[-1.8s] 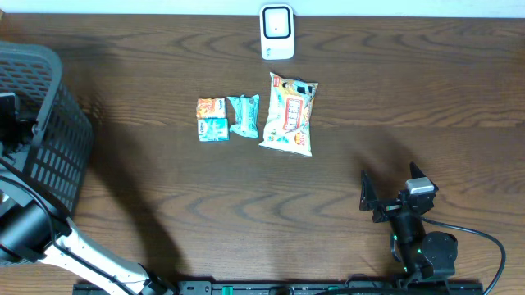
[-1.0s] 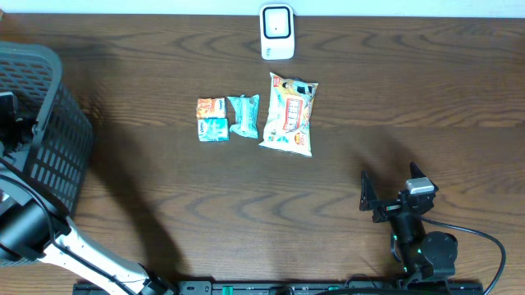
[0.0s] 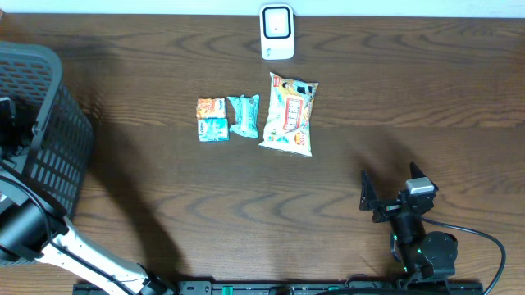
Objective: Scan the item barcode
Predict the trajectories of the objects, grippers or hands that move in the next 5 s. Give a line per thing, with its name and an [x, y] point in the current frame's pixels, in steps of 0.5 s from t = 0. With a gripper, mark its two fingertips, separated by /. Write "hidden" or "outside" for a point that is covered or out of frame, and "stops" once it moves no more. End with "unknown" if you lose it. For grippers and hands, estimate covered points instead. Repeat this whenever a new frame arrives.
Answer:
robot's left gripper: [7, 144]/[37, 138] [3, 141]/[31, 133] [5, 137]/[20, 131] [8, 135]/[14, 132] [8, 135]/[14, 133] outside outside [130, 32]/[135, 29] [236, 67]/[242, 67] [257, 88]/[263, 87] [262, 94]/[267, 93]

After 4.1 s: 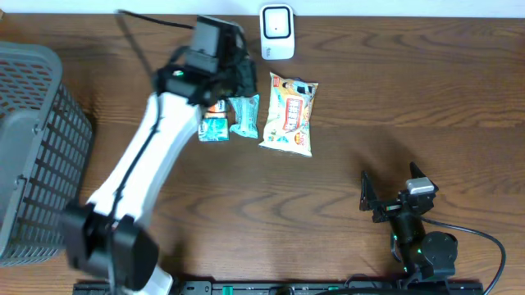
robot's left gripper: [245, 74]/[252, 73] [258, 88]/[264, 87] [260, 94]/[266, 94] [263, 103]/[271, 103] [257, 105]/[273, 105] [250, 80]/[271, 80] [198, 122]/[231, 123] [160, 164]/[209, 157] [143, 164]/[191, 150] stops

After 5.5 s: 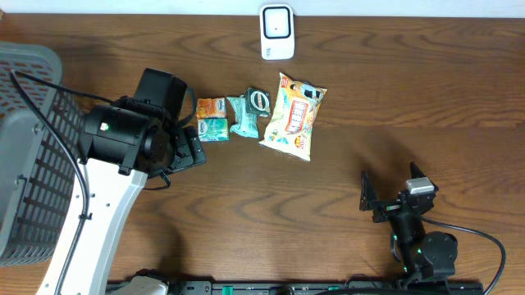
robot's right gripper: [364, 171]/[408, 164] [362, 170]/[405, 160] [345, 188]/[361, 171] [353, 186]/[356, 174] [387, 180]/[397, 156] [380, 103]/[420, 97] [314, 95]/[349, 95] [294, 119]/[297, 119] [304, 145]/[304, 145] [307, 126]/[307, 126] [289, 115]/[289, 115]

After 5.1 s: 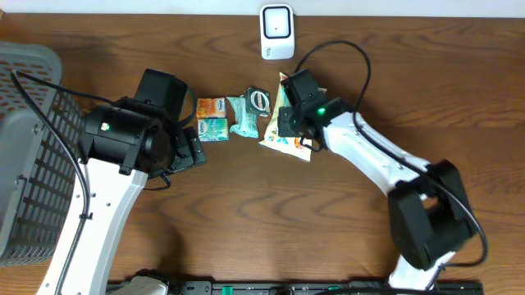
cream snack bag: [294, 117] [302, 131] [302, 131] [302, 135] [303, 139] [302, 139] [303, 141] [303, 142] stops
robot's right gripper: [290, 124]/[290, 124] [304, 145]/[304, 145] [301, 138]/[301, 138] [302, 165]/[302, 165] [296, 128]/[298, 128] [299, 118]/[299, 118] [300, 125]/[304, 125] [305, 136]/[309, 136] [307, 163]/[307, 163] [295, 127]/[302, 127] [295, 131]/[304, 131]

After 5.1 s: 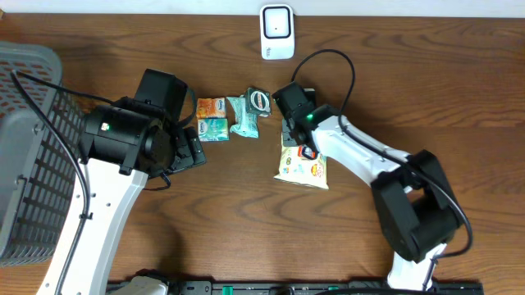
cream snack bag: [304, 146] [304, 147] [304, 147] [304, 147] [304, 149] [308, 149] [318, 145] [321, 144] [320, 143] [317, 143] [299, 121]
robot's right gripper: [296, 131]/[310, 131] [309, 125]/[347, 123] [312, 141]/[349, 143] [306, 146]/[336, 149] [306, 152]/[319, 155] [313, 155]/[313, 155] [343, 132]/[343, 132] [295, 142]/[324, 138] [295, 161]/[322, 151] [310, 153]/[310, 153] [292, 126]/[292, 126]

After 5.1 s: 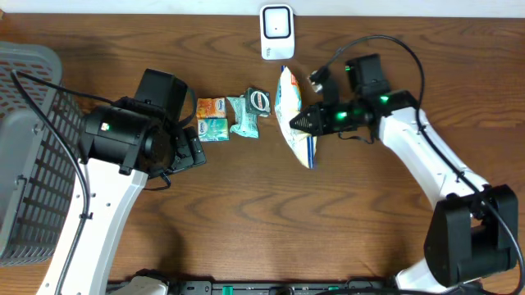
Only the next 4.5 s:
cream snack bag: [295, 117] [326, 136] [332, 136] [332, 136] [330, 135] [326, 134] [322, 133] [315, 118] [308, 99] [298, 97]
robot's right gripper: [292, 123]/[292, 123] [326, 141]/[331, 144] [353, 130]/[366, 135] [338, 124]/[364, 134] [321, 122]/[349, 127] [319, 133]/[349, 137] [321, 140]/[325, 141] [311, 111]/[312, 111] [310, 96]/[310, 97] [299, 95]/[299, 95]

